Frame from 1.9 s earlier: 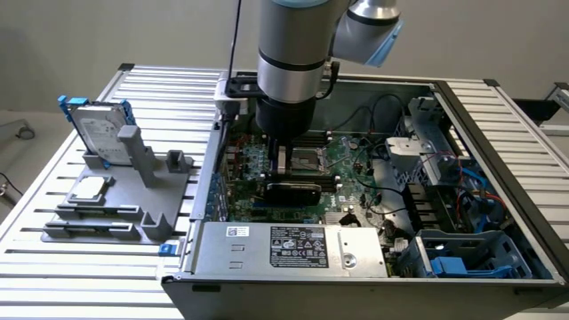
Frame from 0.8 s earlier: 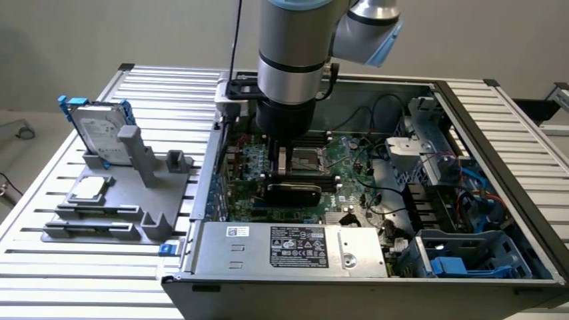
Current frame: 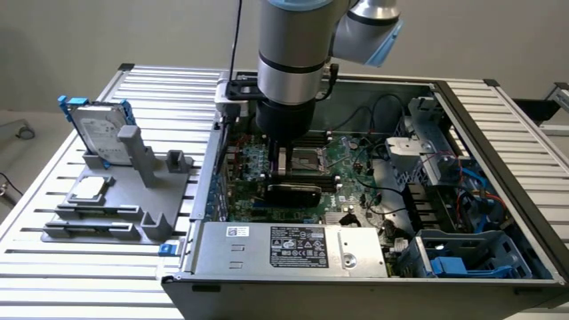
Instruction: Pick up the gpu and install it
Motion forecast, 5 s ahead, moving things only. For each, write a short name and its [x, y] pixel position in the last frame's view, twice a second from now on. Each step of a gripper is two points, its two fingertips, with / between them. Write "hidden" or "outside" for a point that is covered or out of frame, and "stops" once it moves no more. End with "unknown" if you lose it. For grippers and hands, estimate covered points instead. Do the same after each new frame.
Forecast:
gripper: [275, 180]/[276, 180] [276, 176]/[276, 176] [270, 174]/[270, 174] [260, 174]/[260, 174] [248, 174]/[248, 174] [241, 174]/[241, 174] [239, 174]/[239, 174] [237, 173]/[237, 173] stops

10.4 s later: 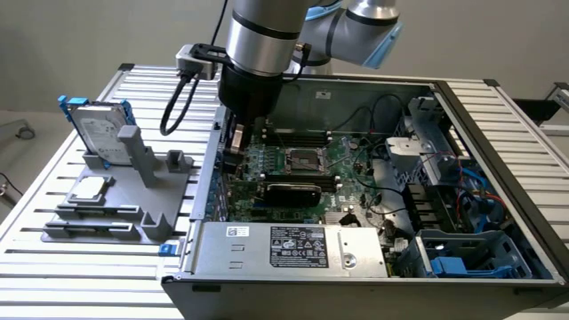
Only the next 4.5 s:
gripper: [229, 170]/[229, 171] [229, 170]/[229, 170] [229, 170]/[229, 171] [229, 171]/[229, 171] [229, 171]/[229, 171] [229, 168]/[229, 169] [231, 165]/[231, 165] [239, 165]/[239, 165] [249, 165]/[249, 165] [261, 166]/[261, 166]

